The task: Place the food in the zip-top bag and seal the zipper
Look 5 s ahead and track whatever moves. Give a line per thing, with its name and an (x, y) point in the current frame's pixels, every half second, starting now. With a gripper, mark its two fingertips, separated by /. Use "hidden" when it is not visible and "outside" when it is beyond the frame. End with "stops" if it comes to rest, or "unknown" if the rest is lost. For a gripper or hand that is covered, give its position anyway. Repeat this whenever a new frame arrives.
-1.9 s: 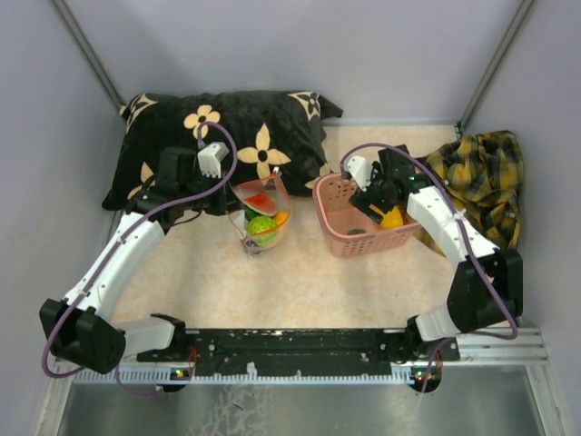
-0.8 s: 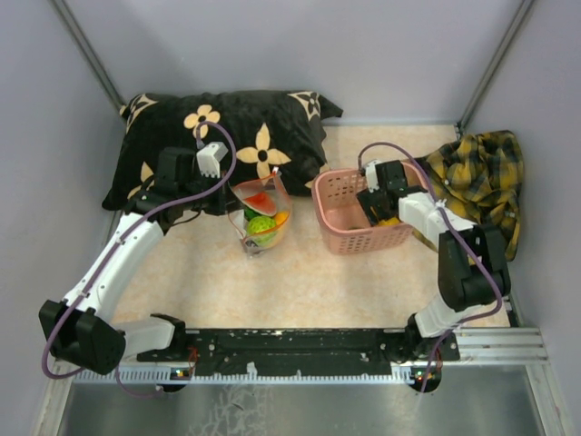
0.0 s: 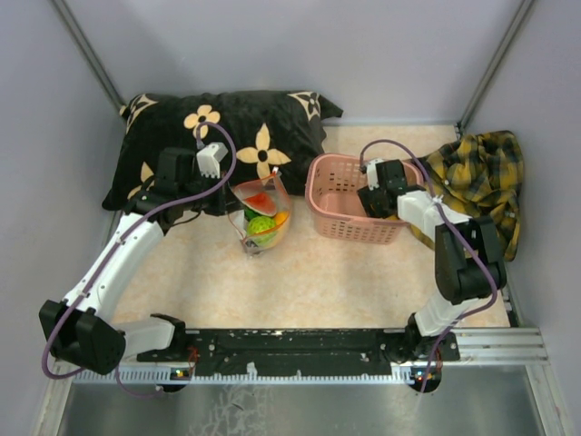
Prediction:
yellow mango: (387, 214) (386, 209) (351, 168) (298, 169) (263, 185) (256, 190) (268, 197) (273, 201) (275, 202) (275, 196) (268, 202)
clear zip-top bag with red zipper: (261, 214) (261, 214) (261, 214) (261, 214) (261, 214) (261, 214) (261, 214) (261, 214) (262, 214) (269, 209) (272, 211)
bumpy green fruit: (261, 230) (261, 230) (261, 230) (261, 230) (261, 231) (261, 231) (260, 232) (258, 232) (257, 231) (270, 230) (280, 235)
dark purple grapes: (253, 244) (253, 244) (253, 244) (253, 244) (253, 244) (253, 244) (253, 244) (253, 245) (255, 246) (269, 244) (276, 251)
robot's left gripper: (243, 205)/(243, 205) (242, 205)/(242, 205) (243, 206)/(243, 206) (242, 206)/(242, 206) (243, 206)/(243, 206) (243, 206)/(243, 206) (242, 205)/(242, 205) (242, 206)/(242, 206) (242, 205)/(242, 205) (247, 206)/(247, 206) (268, 215)/(268, 215)
robot's right gripper: (373, 216)/(391, 208) (370, 201)/(389, 192) (346, 183)/(366, 171) (292, 182)/(309, 163) (253, 196)/(264, 172) (247, 205)/(258, 183) (251, 205)/(265, 180) (261, 192)/(278, 171) (277, 201)/(286, 193) (281, 183)/(281, 182) (264, 176)/(265, 175)

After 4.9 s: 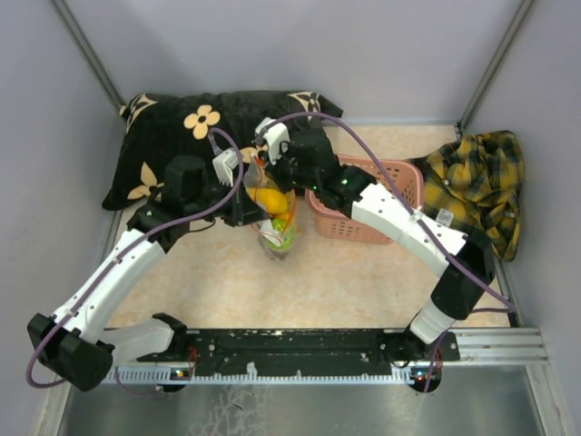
yellow mango: (268, 201) (268, 210) (270, 217) (272, 216) (268, 214) (264, 215) (265, 217) (275, 225) stops
clear zip-top bag with red zipper: (272, 210) (269, 221) (267, 227) (266, 226) (264, 224) (264, 224) (271, 225) (285, 227) stops
watermelon slice: hidden hidden (246, 236) (245, 236) (243, 236) (244, 239) (257, 245) (279, 253) stops
bumpy green fruit: (281, 234) (276, 239) (273, 242) (271, 241) (271, 240) (271, 240) (285, 238) (303, 239) (308, 239) stops
small orange fruit: (286, 218) hidden hidden hidden hidden (286, 232) (288, 223) (296, 221) stops
dark purple grapes: (277, 250) (271, 258) (267, 262) (267, 260) (269, 259) (279, 257) (299, 252) (321, 246) stops
robot's left gripper: (267, 214)/(267, 214) (262, 219)/(262, 219) (262, 213)/(262, 213) (262, 212)/(262, 212) (261, 210)/(261, 210) (232, 195)/(241, 193) (218, 194)/(233, 192) (218, 198)/(229, 206) (231, 215)/(237, 231) (238, 221)/(241, 232) (240, 215)/(242, 223)
robot's right gripper: (265, 173)/(265, 173) (269, 193)/(288, 172) (270, 247)/(287, 228) (269, 242)/(281, 233) (276, 229)/(276, 229) (291, 217)/(291, 217) (302, 211)/(303, 211) (313, 203)/(314, 203) (316, 204)/(316, 203) (318, 206)/(318, 206) (318, 208)/(319, 208)

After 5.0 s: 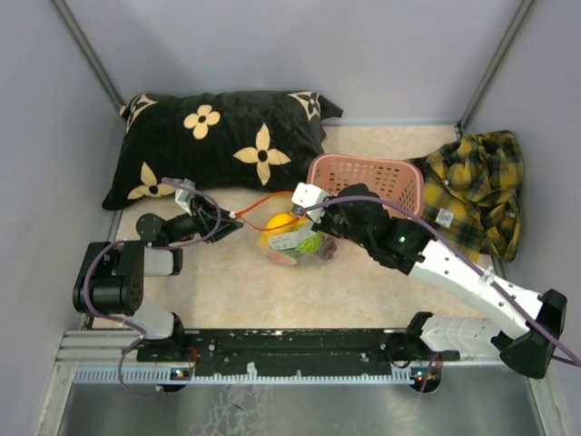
yellow mango: (276, 228) (268, 229) (253, 234) (251, 237) stops
clear zip-top bag with red zipper: (287, 229) (282, 227) (275, 229) (273, 231) (274, 235) (274, 235) (274, 235) (276, 236) stops
watermelon slice: (281, 256) (273, 254) (259, 257) stops
bumpy green fruit: (308, 241) (304, 237) (293, 243) (292, 245) (294, 245) stops
small orange fruit: (298, 222) (296, 223) (281, 226) (281, 227) stops
robot's left gripper: (241, 216)/(243, 223) (242, 220)/(242, 220) (241, 217)/(241, 217) (243, 221)/(243, 221) (246, 222)/(246, 222) (246, 223)/(246, 223) (246, 223)/(246, 223) (247, 222)/(247, 222) (246, 218)/(247, 224) (247, 215)/(249, 223) (255, 221)/(255, 221)
robot's right gripper: (318, 208)/(319, 208) (325, 208)/(326, 206) (318, 224)/(328, 208) (261, 216)/(265, 196) (233, 222)/(232, 205) (236, 224)/(235, 218) (236, 222)/(236, 218) (242, 216)/(242, 214) (251, 213)/(251, 211) (248, 218)/(248, 216) (246, 218)/(246, 216)

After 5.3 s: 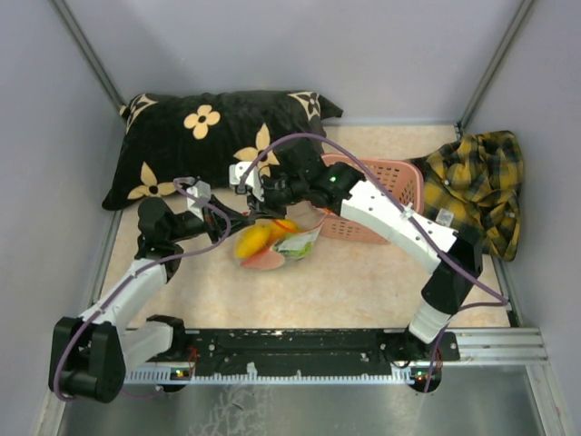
yellow mango: (253, 241) (251, 238) (258, 235) (257, 233) (257, 233) (257, 224) (249, 216) (230, 214) (213, 216) (214, 221) (213, 221)
clear zip-top bag with red zipper: (280, 236) (281, 237) (289, 235) (288, 236) (288, 236) (283, 232) (268, 226) (250, 226) (233, 227) stops
watermelon slice: (262, 260) (260, 257) (267, 253) (262, 253) (261, 253) (258, 245) (246, 235) (228, 234) (212, 236) (213, 242) (213, 242)
bumpy green fruit: (298, 245) (297, 246) (304, 247) (300, 250) (299, 251) (295, 248) (281, 243) (262, 241) (246, 242) stops
small orange fruit: (285, 230) (283, 230) (289, 229) (289, 230) (289, 231) (289, 225) (282, 221) (265, 222) (248, 222) stops
dark purple grapes: hidden hidden hidden hidden hidden (299, 257) (289, 256) (270, 254) (253, 254) stops
robot's left gripper: (254, 220)/(254, 220) (250, 217)/(250, 217) (251, 217)/(253, 225) (259, 203)/(261, 215) (263, 213)/(263, 213) (254, 201)/(254, 201) (236, 192)/(236, 192) (215, 189)/(215, 189) (189, 197)/(190, 197) (173, 199)/(193, 190) (135, 198)/(165, 189)
robot's right gripper: (249, 216)/(249, 214) (265, 215)/(265, 213) (277, 212)/(278, 210) (275, 215)/(275, 213) (280, 217)/(280, 215) (298, 218)/(298, 216) (307, 225)/(308, 223) (297, 224)/(298, 222) (276, 226)/(277, 224) (276, 220)/(288, 203) (339, 186)/(367, 175)

